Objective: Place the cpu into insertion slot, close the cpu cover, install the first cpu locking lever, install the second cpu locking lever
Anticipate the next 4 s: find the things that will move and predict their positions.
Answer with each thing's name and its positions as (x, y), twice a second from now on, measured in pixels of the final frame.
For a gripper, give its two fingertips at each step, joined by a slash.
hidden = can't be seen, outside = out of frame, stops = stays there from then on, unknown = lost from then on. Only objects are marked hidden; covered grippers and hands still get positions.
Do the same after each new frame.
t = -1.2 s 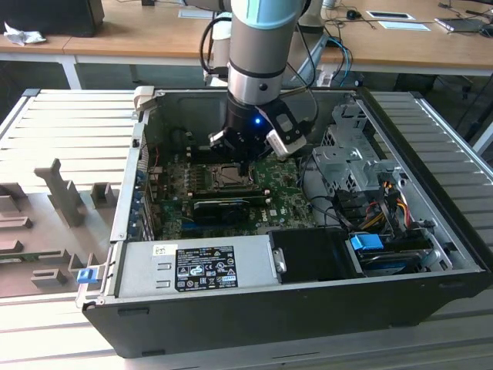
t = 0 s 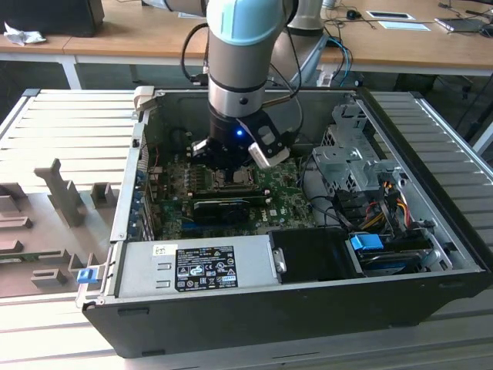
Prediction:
metal CPU locking lever: (238, 182) (236, 184) (234, 186) (232, 188) stops
gripper: (230, 188)/(230, 188) (225, 192)/(225, 192) (221, 197)/(221, 197) (218, 196)/(217, 196) (217, 197)/(216, 197) (216, 197)/(216, 197) (216, 197)/(215, 197) (215, 193)/(215, 193) (215, 186)/(215, 186)

